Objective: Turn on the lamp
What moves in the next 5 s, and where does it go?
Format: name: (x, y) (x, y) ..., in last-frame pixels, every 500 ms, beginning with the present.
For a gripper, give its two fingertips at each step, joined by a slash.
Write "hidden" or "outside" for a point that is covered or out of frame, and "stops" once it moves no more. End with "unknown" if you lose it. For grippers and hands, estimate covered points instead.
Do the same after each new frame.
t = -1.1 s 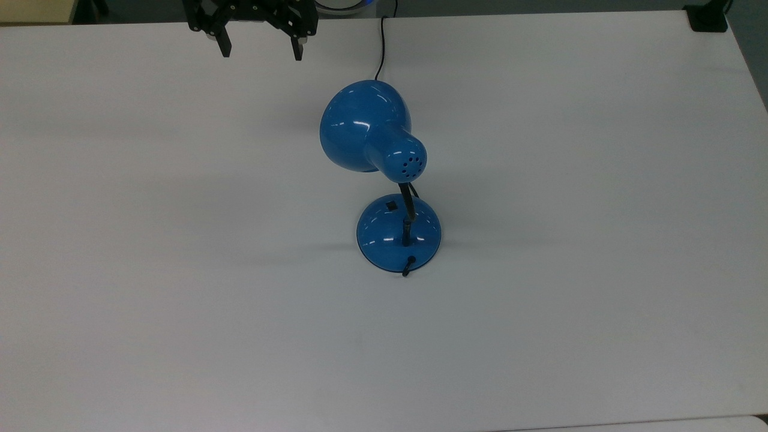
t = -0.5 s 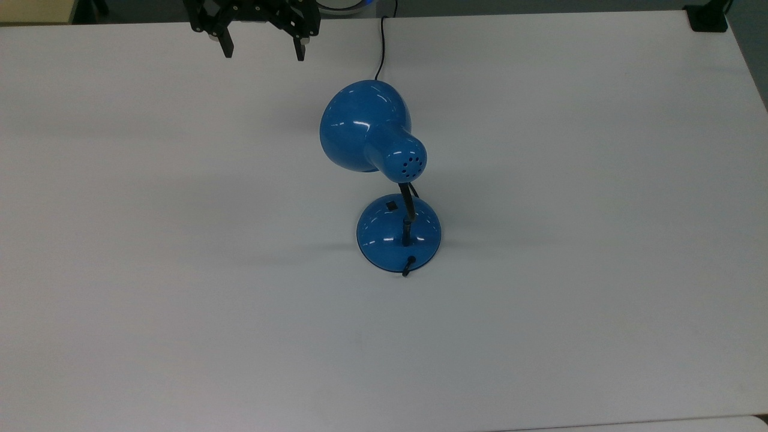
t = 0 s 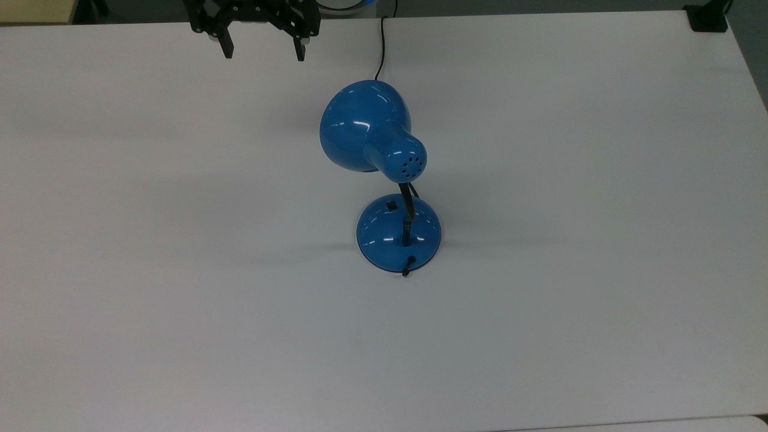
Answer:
gripper: (236, 53)/(300, 55) (250, 64)/(310, 50) (305, 98)/(320, 94) (365, 162)/(366, 162) (391, 194)/(392, 194) (397, 206)/(398, 206) (397, 207)/(398, 207) (397, 209)/(398, 209) (397, 210)/(398, 210) (366, 129)/(380, 127) (298, 70)/(357, 68)

